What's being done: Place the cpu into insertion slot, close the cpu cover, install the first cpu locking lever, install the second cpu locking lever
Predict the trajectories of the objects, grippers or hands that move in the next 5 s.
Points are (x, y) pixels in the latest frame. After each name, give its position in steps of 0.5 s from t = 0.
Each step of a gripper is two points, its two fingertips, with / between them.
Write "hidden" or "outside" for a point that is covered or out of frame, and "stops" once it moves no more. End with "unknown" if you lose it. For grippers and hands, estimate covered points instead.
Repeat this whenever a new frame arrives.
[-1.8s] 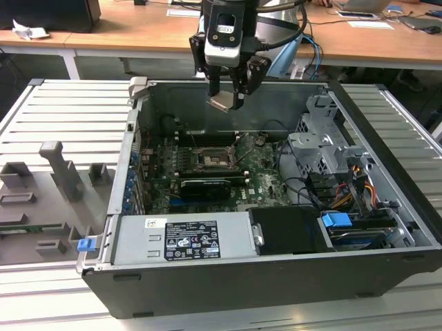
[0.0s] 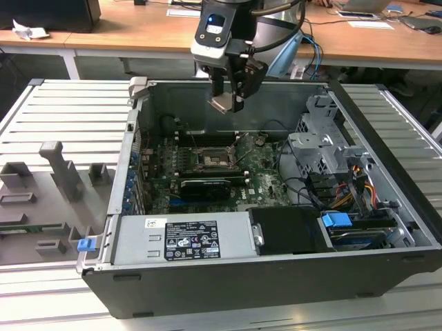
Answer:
silver square CPU: (224, 103) (225, 103) (225, 104) (225, 105) (226, 105) (226, 106) (227, 107) (227, 108) (227, 112) (227, 117) (227, 120)
gripper: (236, 113)/(219, 100) (236, 114)/(220, 101) (236, 115)/(221, 102) (236, 116)/(222, 102) (235, 117)/(223, 103) (235, 118)/(224, 103) (234, 118)/(225, 103) (234, 119)/(226, 104) (233, 124)/(225, 109) (232, 129)/(226, 114) (231, 133)/(226, 118)

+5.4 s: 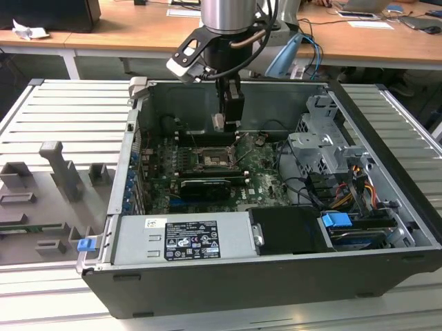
silver square CPU: (226, 122) (224, 123) (223, 125) (223, 127) (222, 131) (221, 135) (220, 140) (219, 142) (219, 145) (218, 149) (218, 152)
gripper: (230, 134)/(225, 118) (227, 135)/(223, 120) (227, 137)/(223, 122) (226, 139)/(222, 124) (225, 144)/(222, 128) (224, 147)/(221, 132) (222, 151)/(219, 136) (221, 154)/(219, 139) (221, 157)/(219, 142) (220, 162)/(218, 147) (220, 163)/(217, 148)

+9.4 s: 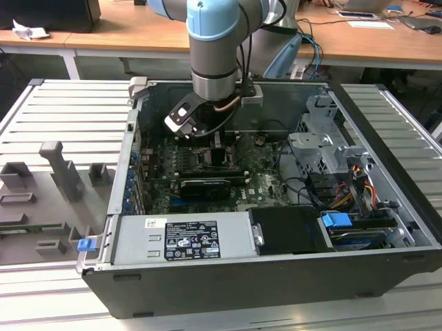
gripper: (218, 170)/(216, 155) (218, 170)/(216, 155) (218, 170)/(216, 155) (218, 171)/(215, 154) (218, 169)/(216, 152) (218, 167)/(216, 151) (217, 162)/(216, 155) (217, 158)/(217, 158) stops

